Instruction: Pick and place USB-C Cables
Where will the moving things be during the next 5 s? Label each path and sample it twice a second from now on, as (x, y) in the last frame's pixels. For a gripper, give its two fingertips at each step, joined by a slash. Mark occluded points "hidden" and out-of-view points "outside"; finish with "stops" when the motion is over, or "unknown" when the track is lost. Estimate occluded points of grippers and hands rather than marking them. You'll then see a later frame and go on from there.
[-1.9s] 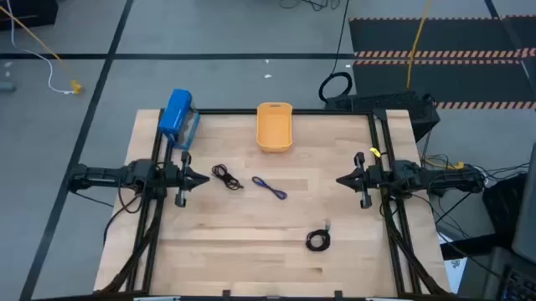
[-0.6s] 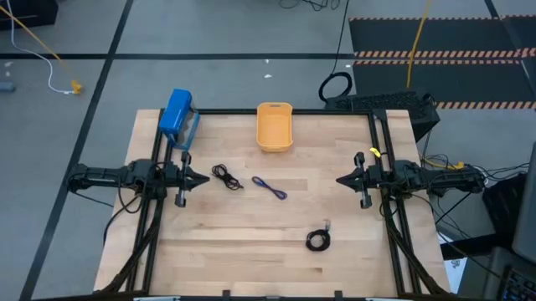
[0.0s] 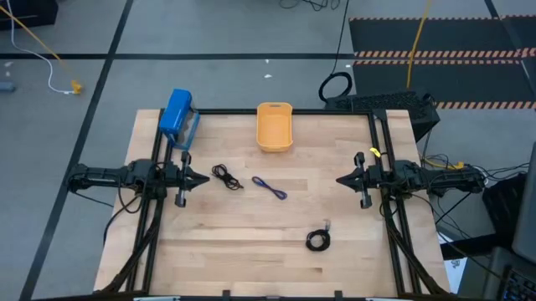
robot's left gripper: (209, 179)/(209, 181) (209, 179)/(209, 181) (209, 179)/(209, 181) (209, 179)/(209, 181) (209, 179)/(209, 181) (209, 179)/(209, 181) (209, 179)/(209, 180) (201, 171)/(201, 172) (184, 151)/(184, 153) (196, 145)/(196, 147) (231, 156)/(231, 157)
robot's right gripper: (336, 182)/(336, 182) (336, 182)/(336, 182) (339, 179)/(339, 179) (350, 170)/(350, 170) (349, 160)/(349, 160) (350, 149)/(350, 149) (345, 150)/(345, 150) (345, 150)/(345, 150) (345, 150)/(345, 150) (345, 151)/(345, 151) (341, 153)/(341, 153)

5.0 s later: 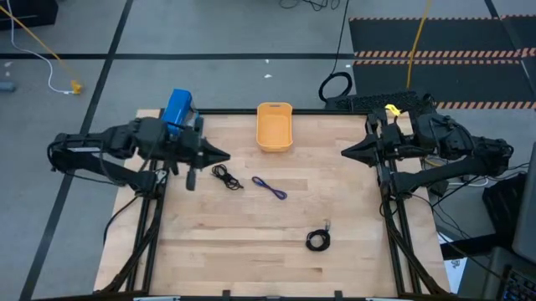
robot's left gripper: (231, 156)/(231, 157) (239, 160)/(239, 162) (242, 166)/(242, 167) (251, 178)/(251, 179) (252, 193)/(252, 194) (256, 201)/(256, 202) stops
robot's right gripper: (341, 153)/(341, 153) (332, 161)/(332, 161) (337, 185)/(337, 185) (332, 208)/(332, 208) (328, 225)/(328, 225) (322, 242)/(322, 240) (320, 252)/(320, 244) (319, 253)/(318, 246) (320, 249)/(319, 248) (318, 244)/(318, 243) (318, 226)/(318, 225)

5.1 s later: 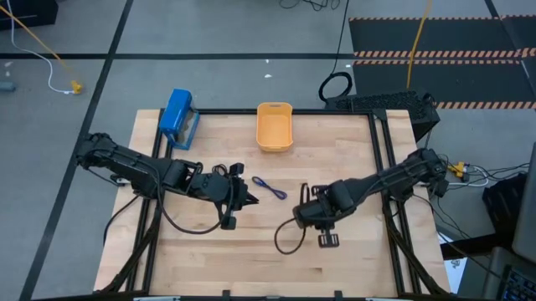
robot's right gripper: (318, 222)/(318, 221) (322, 205)/(321, 204) (316, 189)/(316, 188) (308, 158)/(308, 157) (297, 136)/(297, 135) (280, 126)/(280, 125) (271, 126)/(272, 125) (274, 128)/(274, 127) (273, 127)/(273, 122) (285, 134)/(286, 127) (299, 144)/(299, 141)

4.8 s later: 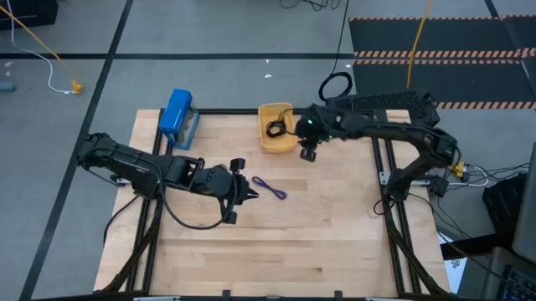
robot's left gripper: (259, 195)/(258, 196) (261, 194)/(260, 196) (262, 192)/(262, 193) (262, 192)/(262, 193) (243, 180)/(243, 182) (225, 170)/(225, 172) (203, 174)/(203, 175) (205, 161)/(205, 163) (214, 153)/(214, 154) (215, 165)/(215, 166) (219, 180)/(219, 181)
robot's right gripper: (297, 141)/(298, 136) (297, 142)/(297, 142) (292, 141)/(292, 141) (301, 148)/(301, 147) (318, 150)/(318, 150) (321, 158)/(321, 158) (320, 162)/(320, 162) stops

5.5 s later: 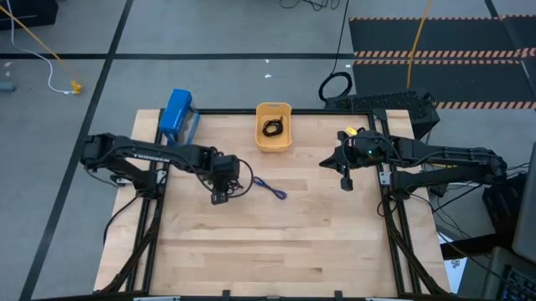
bundled black cable: (226, 177) (226, 177) (226, 177) (227, 179) (229, 178) (231, 173) (225, 163) (218, 152) (212, 157) (232, 141) (255, 127)
robot's left gripper: (227, 180)/(228, 189) (232, 178)/(233, 191) (233, 182)/(234, 192) (234, 185)/(234, 190) (236, 186)/(236, 186) (236, 181)/(236, 182) (234, 164)/(234, 165) (219, 156)/(219, 157) (212, 159)/(213, 160) (230, 145)/(230, 146) (259, 129)/(259, 130)

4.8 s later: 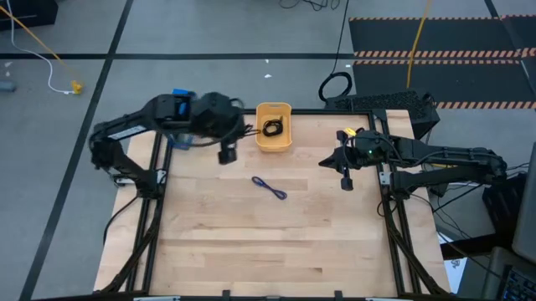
bundled black cable: (244, 131) (271, 120) (274, 120) (271, 123) stops
robot's left gripper: (245, 133)/(245, 135) (274, 121)/(274, 122) (283, 106)/(284, 106) (281, 109)/(281, 109) (280, 107)/(280, 107) (279, 107)/(279, 107) (277, 108)/(277, 108) (278, 111)/(279, 112) (278, 117)/(280, 118) (275, 121)/(281, 124) (267, 113)/(274, 117)

